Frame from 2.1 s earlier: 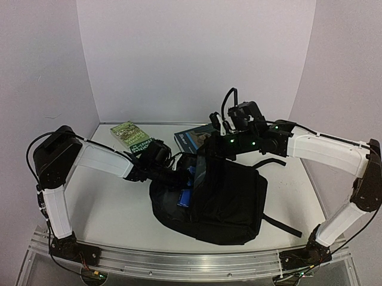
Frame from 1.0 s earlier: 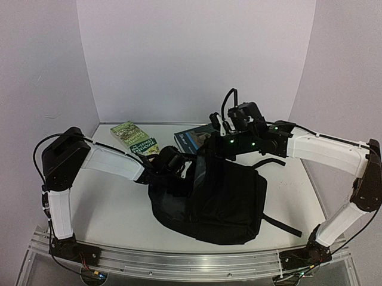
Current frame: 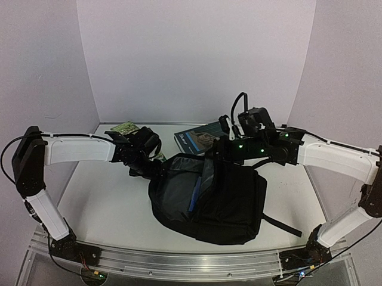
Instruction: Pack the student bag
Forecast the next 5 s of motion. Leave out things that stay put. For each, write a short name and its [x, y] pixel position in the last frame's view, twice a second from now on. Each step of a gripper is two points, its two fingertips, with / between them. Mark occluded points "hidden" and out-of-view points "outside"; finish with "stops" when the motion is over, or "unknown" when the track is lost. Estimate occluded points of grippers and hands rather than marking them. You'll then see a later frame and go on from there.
blue box: [196, 194] [197, 196] [198, 200] [196, 203] stops
dark blue Humor hardcover book: [206, 140] [206, 140] [206, 140] [206, 140] [206, 140] [206, 140] [206, 140] [206, 140] [204, 137] [201, 121] [200, 113]
left gripper: [161, 173]/[156, 177] [156, 178]/[152, 182] [150, 184]/[145, 188] [148, 179]/[139, 187] [144, 153]/[128, 165] [141, 146]/[125, 158] [140, 143]/[124, 156] [140, 142]/[123, 155] [140, 142]/[123, 155] [139, 134]/[123, 147] [146, 124]/[133, 137]
right gripper: [207, 153]/[208, 155] [230, 163]/[232, 166] [242, 175]/[245, 179] [240, 174]/[245, 182] [228, 138]/[239, 148] [222, 136]/[233, 146] [218, 143]/[227, 152] [215, 145]/[223, 152] [214, 142]/[219, 147] [213, 122]/[216, 126] [216, 112]/[219, 117]

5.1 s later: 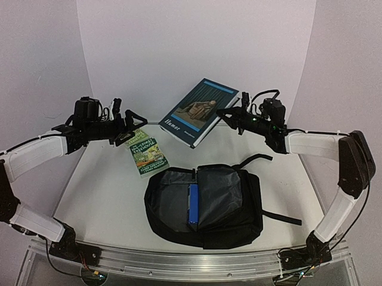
black backpack: [204, 206] [204, 206] [204, 206] [204, 206] [204, 206] [204, 206] [204, 206] [204, 206] [204, 206] [210, 202] [218, 197]
blue box: [195, 204] [195, 204] [195, 204] [195, 204] [195, 204] [195, 204] [195, 204] [195, 204] [195, 204] [200, 200] [207, 196]
dark blue Humor hardcover book: [199, 113] [194, 97] [197, 89] [198, 88] [197, 89] [180, 99] [164, 118] [166, 138] [168, 149] [166, 163] [170, 174]
left gripper: [147, 122]/[134, 135] [164, 109]/[154, 122] [168, 97]/[160, 112] [171, 98]/[162, 114] [169, 96]/[163, 108] [154, 104]/[149, 112] [140, 119]/[137, 123] [140, 135]/[137, 139] [139, 145]/[136, 148] [139, 157]/[136, 160] [144, 166]/[141, 168]
right gripper: [217, 111]/[219, 116] [213, 100]/[216, 105] [216, 95]/[219, 100] [218, 93]/[220, 99] [219, 96]/[222, 101] [233, 103]/[240, 114] [238, 130]/[249, 143] [235, 175]/[245, 184] [239, 186]/[243, 190] [239, 175]/[241, 178] [237, 160]/[239, 163]

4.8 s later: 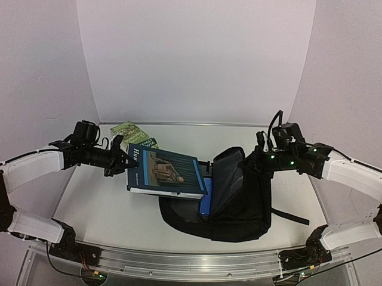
black backpack: [217, 198] [219, 196] [223, 193] [232, 192] [232, 192] [227, 191] [223, 191] [220, 191] [219, 191] [222, 191] [223, 192]
dark blue Humor hardcover book: [166, 172] [177, 177] [191, 181] [212, 181] [217, 182] [217, 184] [216, 186] [212, 189] [212, 189] [225, 191] [228, 192]
left gripper: [139, 164]/[136, 167] [152, 168]/[149, 171] [169, 171]/[166, 174] [193, 171]/[190, 173] [199, 171]/[196, 174] [200, 173]/[196, 177] [199, 176]/[196, 180] [196, 180]/[190, 184] [197, 181]/[189, 185] [202, 181]/[196, 185] [193, 161]/[182, 169]
right gripper: [238, 164]/[241, 167] [234, 155]/[237, 158] [230, 148]/[232, 151] [223, 148]/[225, 151] [216, 148]/[218, 151] [210, 147]/[212, 150] [204, 146]/[206, 149] [204, 145]/[205, 148] [204, 145]/[205, 148] [204, 146]/[206, 149] [221, 151]/[223, 154]

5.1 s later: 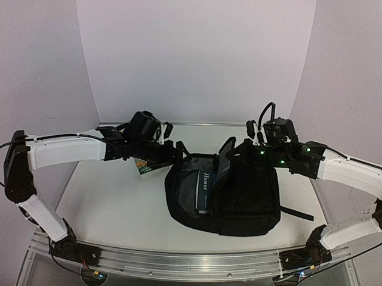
green 104-Storey Treehouse paperback: [149, 157] [149, 157] [149, 157] [149, 157] [149, 157] [150, 158] [150, 158] [150, 158] [146, 153] [143, 141] [150, 142]
left gripper: [190, 154]/[175, 163] [152, 142]/[135, 155] [144, 143]/[129, 157] [138, 144]/[126, 160] [138, 149]/[128, 161] [139, 153]/[131, 162] [142, 156]/[136, 162] [143, 159]/[136, 165] [136, 153]/[127, 162] [123, 130]/[110, 142] [125, 129]/[115, 140]
right gripper: [227, 153]/[229, 156] [255, 176]/[258, 181] [246, 150]/[254, 159] [216, 138]/[229, 148] [181, 145]/[193, 153] [164, 153]/[174, 159] [159, 161]/[167, 166] [157, 162]/[162, 167] [155, 158]/[158, 162] [156, 146]/[159, 150] [171, 146]/[173, 150]

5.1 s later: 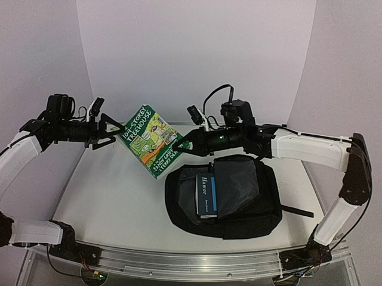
black backpack: [224, 198] [224, 198] [224, 198] [224, 198] [224, 198] [224, 198] [224, 198] [224, 197] [227, 195] [235, 193] [238, 192]
dark blue Humor hardcover book: [229, 195] [229, 195] [229, 195] [229, 195] [229, 195] [229, 195] [229, 195] [229, 195] [232, 195] [241, 194] [245, 192]
green 104-Storey Treehouse paperback: [151, 142] [153, 149] [152, 158] [152, 163] [147, 158] [142, 157] [141, 158] [146, 160] [165, 164] [192, 169] [191, 160]
left gripper: [125, 129]/[115, 140] [130, 133]/[119, 145] [136, 142]/[125, 147] [138, 148]/[132, 150] [134, 146]/[131, 149] [129, 148]/[126, 151] [128, 150]/[125, 153] [133, 152]/[130, 155] [152, 155]/[149, 158] [178, 160]/[175, 163] [178, 153]/[175, 156]
right gripper: [173, 146]/[175, 150] [176, 153]/[178, 156] [177, 159]/[180, 163] [181, 161]/[187, 165] [195, 140]/[211, 149] [233, 152]/[245, 161] [248, 173]/[257, 179] [248, 173]/[251, 176] [248, 161]/[250, 164] [246, 149]/[248, 152] [247, 144]/[248, 147]

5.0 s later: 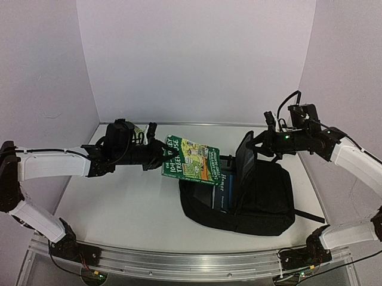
black backpack: [238, 192] [238, 191] [239, 191] [240, 190] [242, 190] [244, 190] [253, 189] [253, 188] [247, 185] [240, 185] [239, 185]
green 104-Storey Treehouse paperback: [191, 160] [207, 178] [229, 175] [229, 179] [229, 183] [232, 186] [247, 188] [249, 187] [248, 184] [241, 182] [241, 184]
left gripper: [178, 153]/[175, 156] [195, 169]/[192, 172] [220, 169]/[216, 171] [217, 172]/[212, 175] [214, 175]/[208, 179] [215, 177]/[208, 182] [230, 178]/[223, 182] [237, 177]/[230, 182] [236, 176]/[229, 181] [224, 172]/[215, 178] [193, 159]/[184, 165]
right gripper: [247, 144]/[248, 147] [248, 142]/[249, 145] [248, 141]/[249, 144] [248, 140]/[249, 143] [248, 140]/[249, 143] [248, 139]/[249, 142] [247, 139]/[249, 142] [245, 139]/[247, 142] [241, 135]/[243, 138] [239, 132]/[241, 135] [230, 137]/[232, 140]

